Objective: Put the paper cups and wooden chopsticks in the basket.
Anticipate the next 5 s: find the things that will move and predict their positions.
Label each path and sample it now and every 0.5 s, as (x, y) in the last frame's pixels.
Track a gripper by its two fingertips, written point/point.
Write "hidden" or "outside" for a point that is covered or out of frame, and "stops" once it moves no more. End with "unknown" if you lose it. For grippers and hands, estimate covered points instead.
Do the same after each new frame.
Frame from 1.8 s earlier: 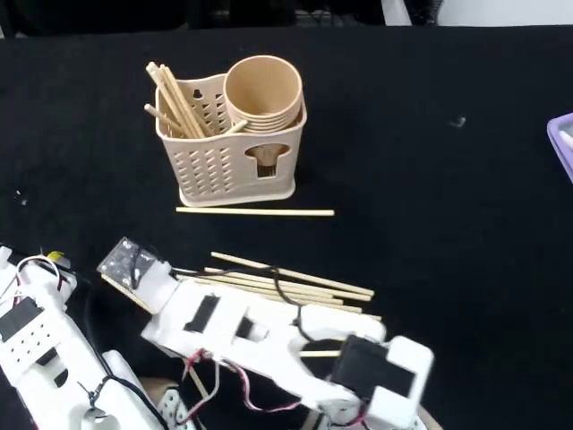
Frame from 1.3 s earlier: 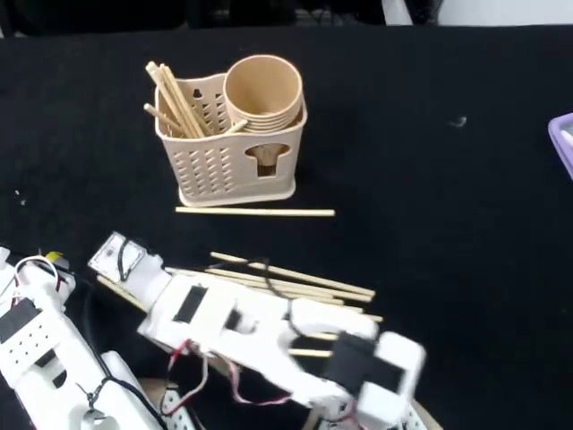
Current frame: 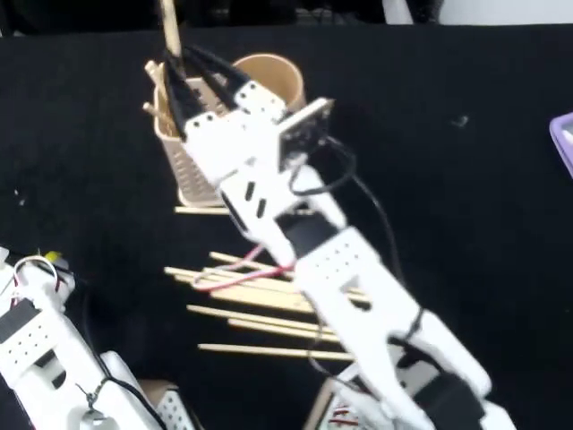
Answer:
wooden chopstick: (179, 64) (181, 102) (181, 117) stops
wooden chopstick: (181, 66) (183, 107) (184, 128) stops
wooden chopstick: (254, 286) (254, 286) (254, 286) (254, 286) (254, 286) (254, 286) (260, 265) (285, 257) (299, 255) (298, 256) (291, 262)
right gripper: (168, 54)/(184, 48) (166, 58)/(188, 38) (195, 119)/(213, 102) (239, 207)/(253, 193) (280, 287)/(294, 267) (295, 298)/(306, 279) (304, 285)/(311, 276) (327, 279)/(333, 271) (321, 278)/(328, 266) (288, 287)/(302, 264) (289, 278)/(299, 265)

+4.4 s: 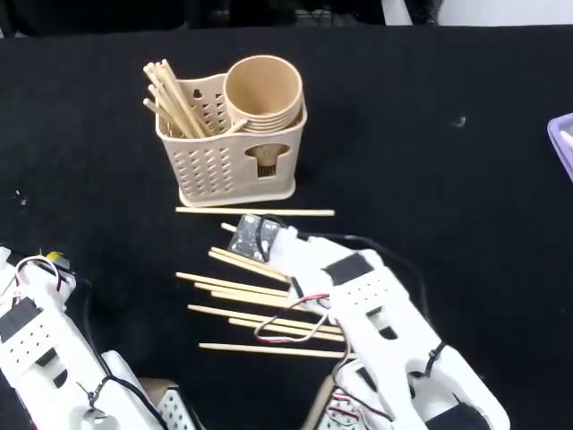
wooden chopstick: (290, 276) (291, 272) (292, 271) (294, 274) (293, 274) (292, 271) (292, 271) (292, 272) (294, 276) (299, 272) (302, 270)
wooden chopstick: (299, 255) (293, 261) (288, 266) (291, 272) (293, 275) (292, 273) (291, 274) (291, 277) stops
wooden chopstick: (287, 280) (289, 276) (290, 274) (290, 278) (288, 276) (289, 273) (288, 278) (286, 288) stops
right gripper: (288, 288)/(303, 263) (289, 280)/(300, 264) (290, 274)/(297, 266) (291, 276)/(297, 268) (289, 277)/(295, 269) (288, 274)/(294, 267) (279, 273)/(289, 260) (266, 269)/(276, 254) (263, 268)/(271, 257) (261, 268)/(274, 250) (260, 269)/(275, 248)

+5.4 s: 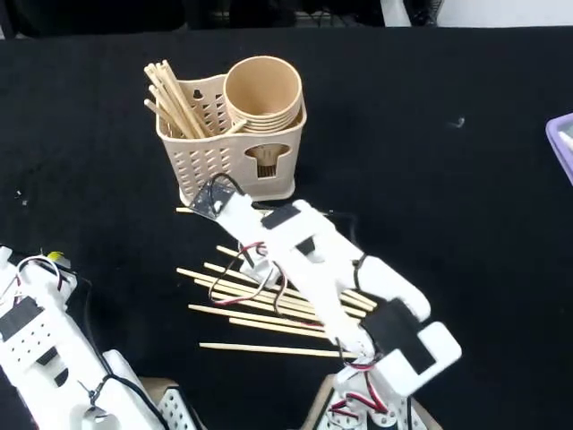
wooden chopstick: (301, 272) (296, 272) (294, 279) (294, 285) (293, 279) (291, 268) (278, 253) (211, 163) (188, 79) (223, 62) (266, 68)
wooden chopstick: (295, 279) (292, 275) (289, 284) (287, 290) (287, 284) (287, 273) (275, 258) (208, 166) (182, 78) (188, 77) (186, 114)
right gripper: (260, 272)/(272, 253) (256, 263)/(265, 251) (252, 264)/(264, 246) (248, 276)/(261, 257) (247, 274)/(257, 260) (246, 260)/(254, 249) (235, 241)/(241, 232) (178, 148)/(190, 139) (163, 56)/(176, 49) (196, 69)/(214, 60) (233, 132)/(261, 118)

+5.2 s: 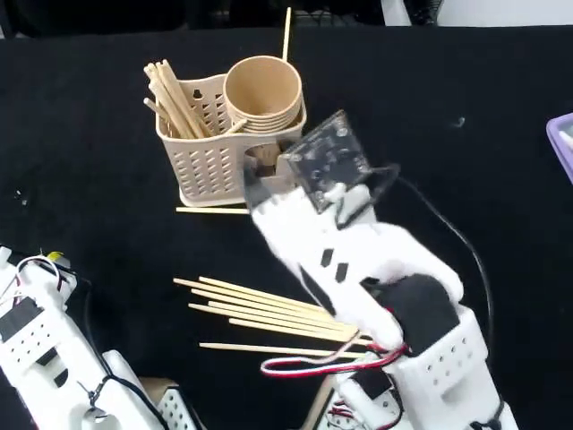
wooden chopstick: (265, 301) (265, 301) (264, 297) (263, 291) (262, 286) (227, 209) (192, 132) (164, 68) (169, 73) (185, 119) (185, 119)
wooden chopstick: (276, 309) (276, 309) (275, 302) (275, 294) (274, 286) (242, 220) (211, 154) (182, 95) (172, 83) (182, 137) (182, 137)
right gripper: (248, 158)/(280, 142) (250, 278)/(269, 254) (253, 298)/(267, 276) (256, 292)/(266, 277) (260, 287)/(266, 278) (229, 221)/(239, 212) (198, 155)/(213, 147) (170, 94)/(187, 85) (158, 69)/(176, 53) (193, 134)/(225, 108) (249, 304)/(270, 279)

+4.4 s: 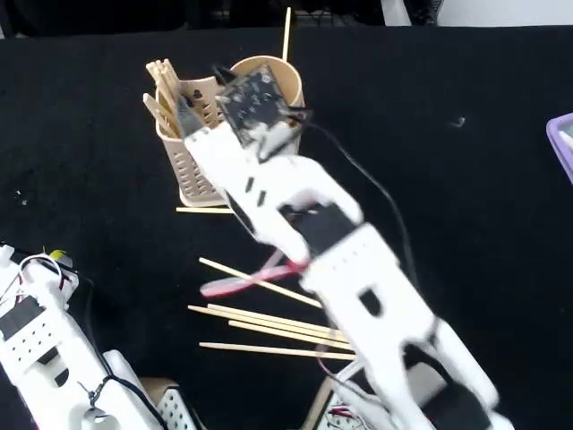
wooden chopstick: (278, 289) (278, 289) (278, 289) (278, 289) (278, 289) (278, 289) (278, 289) (278, 289) (278, 292) (273, 298) (273, 300)
wooden chopstick: (293, 323) (293, 323) (293, 323) (289, 318) (286, 313) (285, 310) (286, 309) (286, 309) (285, 303) (291, 295) (294, 302)
wooden chopstick: (273, 324) (273, 324) (273, 324) (276, 318) (279, 311) (280, 308) (279, 307) (279, 306) (278, 301) stops
wooden chopstick: (312, 339) (312, 339) (312, 343) (304, 327) (296, 312) (292, 304) (290, 301) (289, 302) (290, 297) (292, 293) (295, 300)
right gripper: (178, 94)/(213, 66) (251, 296)/(274, 272) (244, 335)/(254, 305) (248, 325)/(256, 303) (252, 314)/(259, 301) (255, 310)/(260, 299) (255, 309)/(260, 298) (254, 310)/(260, 299) (256, 297)/(262, 287) (256, 295)/(261, 285) (261, 299)/(266, 290)

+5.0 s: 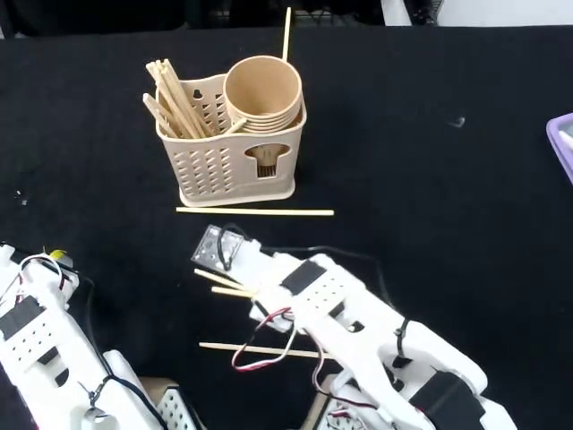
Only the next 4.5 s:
wooden chopstick: (294, 302) (285, 292) (276, 282) (239, 198) (201, 115) (180, 64) (182, 90) (184, 130) stops
wooden chopstick: (275, 302) (274, 297) (272, 291) (270, 300) (267, 310) (266, 315) (266, 315) (266, 314) (266, 310) (266, 305)
wooden chopstick: (295, 300) (286, 291) (278, 282) (240, 199) (203, 116) (182, 66) (183, 93) (183, 136) stops
right gripper: (261, 299)/(266, 290) (258, 285)/(265, 276) (255, 271)/(263, 262) (220, 183)/(231, 174) (185, 96)/(198, 85) (165, 39)/(179, 30) (178, 56)/(195, 53) (205, 120)/(223, 120) (223, 196)/(237, 191) (242, 272)/(251, 262)

